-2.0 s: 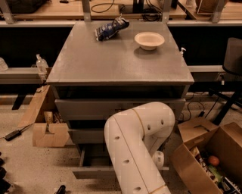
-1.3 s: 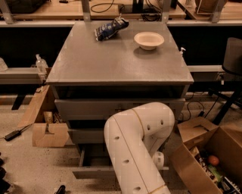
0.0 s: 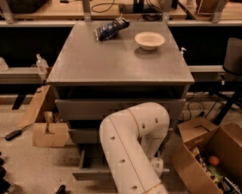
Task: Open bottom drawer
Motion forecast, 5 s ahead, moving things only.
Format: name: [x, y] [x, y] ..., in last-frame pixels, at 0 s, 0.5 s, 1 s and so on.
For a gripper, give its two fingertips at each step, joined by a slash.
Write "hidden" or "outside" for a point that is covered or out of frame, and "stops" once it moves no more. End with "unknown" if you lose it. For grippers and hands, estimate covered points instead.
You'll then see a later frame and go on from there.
robot gripper: [142, 178]/[151, 178] [142, 178]/[151, 178] [142, 178]/[151, 178] [142, 178]/[151, 178] [142, 178]/[151, 178] [142, 178]/[151, 178] [142, 178]/[151, 178] [142, 178]/[151, 178] [138, 181]/[149, 181] [135, 182]/[146, 183] [134, 178]/[145, 179]

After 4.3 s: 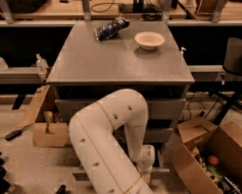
robot gripper: [135, 183]/[146, 185] [134, 179]/[145, 180] [134, 175]/[144, 176] [138, 172]/[148, 173] [151, 170]/[160, 171] [159, 170]/[168, 171] [156, 170]/[165, 171] [153, 170]/[162, 171] [150, 171]/[160, 172] [148, 172]/[157, 173] [147, 173]/[156, 174]

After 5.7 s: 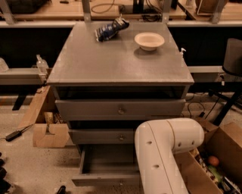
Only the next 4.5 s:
robot gripper: [149, 177]/[158, 178] [151, 179]/[160, 181] [150, 180]/[160, 181] [150, 181]/[160, 183] [150, 182]/[160, 183] stops

